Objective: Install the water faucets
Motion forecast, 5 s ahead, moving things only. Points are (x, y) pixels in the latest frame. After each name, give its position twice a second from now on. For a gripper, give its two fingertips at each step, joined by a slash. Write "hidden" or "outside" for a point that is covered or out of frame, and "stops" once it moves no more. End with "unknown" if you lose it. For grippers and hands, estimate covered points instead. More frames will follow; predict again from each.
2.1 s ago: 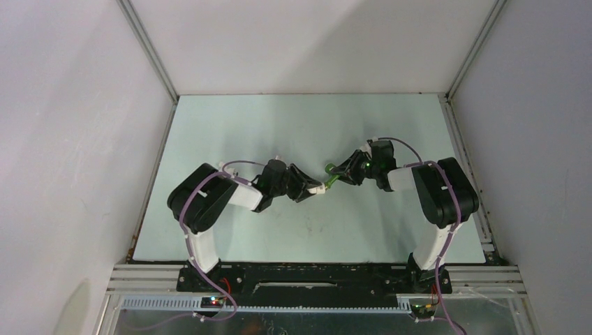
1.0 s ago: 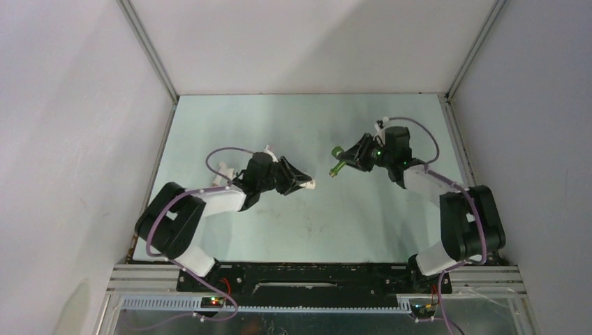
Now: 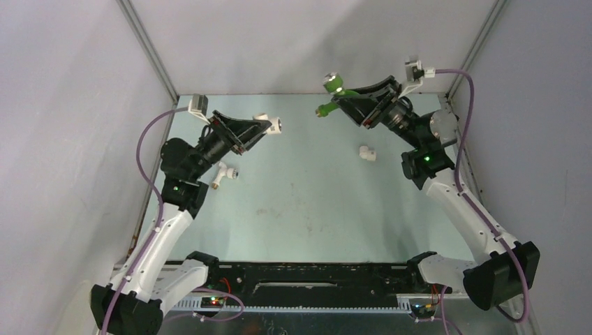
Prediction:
green faucet: (339, 97) (313, 101) (297, 106) (295, 106) (292, 108) (290, 118) (294, 126) (301, 120) (295, 127) (287, 139) (288, 146)
white elbow pipe fitting: (268, 124) (264, 119) (261, 118) (260, 118) (258, 118) (258, 117) (259, 119) (282, 146) (297, 160) (301, 163) (298, 166)
robot's left gripper: (269, 124)/(269, 121) (265, 117)/(259, 114) (265, 118)/(260, 115) (265, 119)/(259, 116) (264, 118)/(257, 115) (263, 118)/(257, 115) (262, 118)/(256, 115) (279, 140)/(283, 137) (300, 159)/(305, 155) (302, 161)/(307, 157) (298, 165)/(303, 160)
robot's right gripper: (334, 95)/(336, 91) (305, 99)/(307, 93) (289, 108)/(291, 101) (287, 108)/(289, 100) (285, 109)/(286, 102) (284, 121)/(285, 113) (288, 128)/(290, 121) (297, 121)/(299, 115) (288, 128)/(290, 121) (280, 143)/(282, 136) (284, 150)/(286, 142)

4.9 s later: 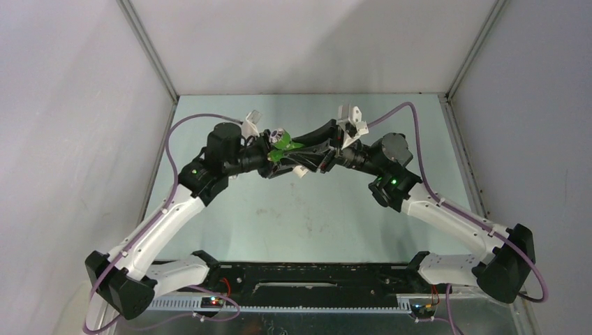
green faucet: (288, 146) (287, 145) (285, 144) (290, 143) (295, 141) (324, 136) (318, 144) (309, 142) (306, 140) stops
white elbow pipe fitting: (298, 167) (297, 164) (297, 162) (300, 158) (302, 155) (284, 144) (278, 140) stops
robot's left gripper: (298, 165)/(303, 160) (298, 162)/(302, 157) (300, 160)/(303, 154) (302, 156)/(304, 150) (303, 152)/(304, 147) (283, 143)/(283, 137) (278, 140)/(276, 133) stops
robot's right gripper: (284, 148)/(285, 141) (285, 151)/(287, 144) (281, 148)/(283, 141) (278, 155)/(279, 147) (284, 149)/(285, 143) (313, 138)/(317, 134) (309, 152)/(312, 147) (299, 153)/(302, 148) (296, 150)/(299, 145) stops

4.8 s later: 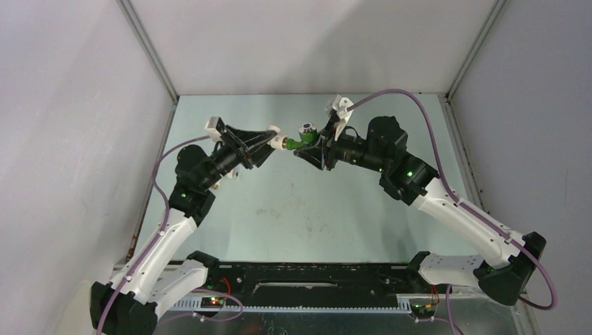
green faucet: (305, 140) (306, 137) (306, 135) (310, 131) (309, 130) (311, 126) (314, 126) (320, 121) (323, 119) (312, 130) (308, 129)
white elbow pipe fitting: (276, 139) (277, 137) (278, 136) (278, 130) (274, 127) (275, 124) (277, 127) (277, 135) (274, 142) (269, 134) (269, 131)
robot's left gripper: (278, 140)/(276, 133) (280, 140)/(277, 133) (280, 138)/(278, 131) (281, 132)/(279, 126) (277, 127)/(276, 123) (275, 123)/(275, 122) (279, 127)/(279, 126) (288, 144)/(288, 143) (272, 141)/(272, 139) (269, 134)/(266, 131) (272, 133)/(268, 130)
robot's right gripper: (295, 149)/(299, 144) (294, 148)/(297, 143) (294, 145)/(298, 141) (296, 139)/(299, 137) (294, 137)/(296, 136) (296, 130)/(298, 129) (301, 131)/(303, 130) (311, 113)/(313, 112) (309, 128)/(311, 126) (301, 140)/(303, 137) (293, 138)/(295, 134)

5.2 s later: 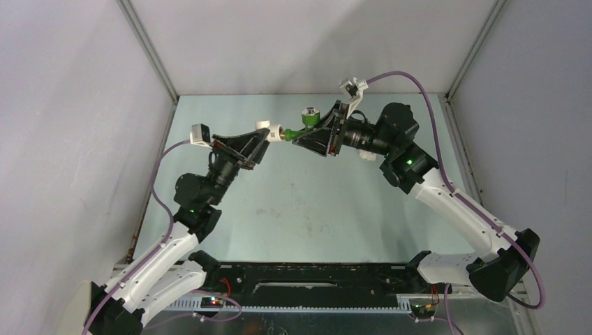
robot's left gripper: (271, 132)/(267, 129) (274, 133)/(271, 130) (275, 132)/(271, 129) (276, 133)/(273, 130) (275, 129)/(271, 127) (278, 131)/(276, 128) (277, 131)/(276, 128) (276, 130)/(275, 129) (277, 131)/(277, 130) (277, 131)/(277, 130) (279, 135)/(281, 136)

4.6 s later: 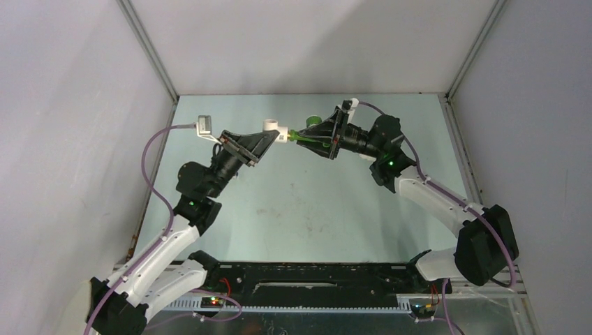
green faucet: (311, 134) (311, 138) (312, 142) (310, 146) (305, 154) (312, 159) (332, 159) (348, 164) (352, 165) (357, 164) (360, 162)
white elbow pipe fitting: (276, 131) (277, 135) (278, 138) (277, 143) (275, 183) hidden hidden (179, 246) (180, 245) (184, 238) (202, 222)
robot's left gripper: (277, 132)/(278, 132) (280, 136)/(282, 137) (281, 138)/(285, 142) (280, 147)/(285, 154) (280, 154)/(293, 173) (268, 155)/(286, 174) (245, 176)/(267, 172) (200, 209)/(221, 190) (161, 241)/(173, 217) (175, 253)/(182, 231) (196, 226)/(200, 217)
robot's right gripper: (297, 135)/(296, 140) (298, 139)/(297, 145) (298, 142)/(296, 148) (297, 148)/(296, 153) (290, 160)/(290, 165) (297, 157)/(297, 162) (321, 163)/(322, 167) (338, 171)/(341, 173) (343, 172)/(346, 173) (347, 169)/(351, 171) (350, 168)/(353, 170)

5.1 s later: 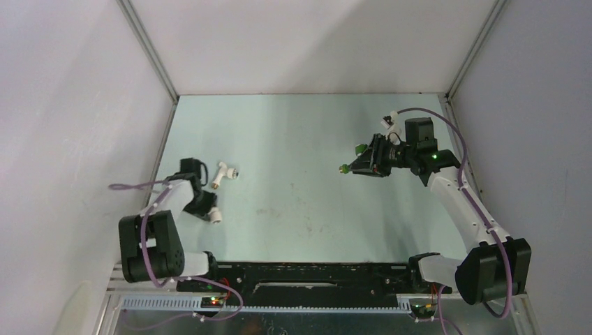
green faucet: (360, 162) (360, 162) (352, 166) (352, 166) (354, 166) (357, 166) (344, 167) (325, 175) (315, 181) stops
white elbow pipe fitting: (213, 215) (255, 195) (261, 188) (279, 189) (286, 189) (291, 188) (291, 185) (291, 184) (292, 185) (294, 184) (295, 181)
robot's left gripper: (210, 217)/(214, 208) (255, 194)/(261, 187) (260, 182)/(265, 174) (257, 203)/(273, 184) (275, 201)/(292, 183) (299, 195)/(315, 178) (270, 192)/(287, 180) (282, 178)/(292, 169) (285, 187)/(293, 179) (294, 186)/(300, 179) (284, 178)/(296, 167)
robot's right gripper: (350, 168)/(353, 170) (350, 168)/(353, 170) (341, 173)/(345, 174) (342, 172)/(345, 173) (346, 170)/(350, 171) (348, 171)/(351, 173) (337, 174)/(340, 175) (316, 181)/(320, 183) (307, 186)/(311, 188) stops

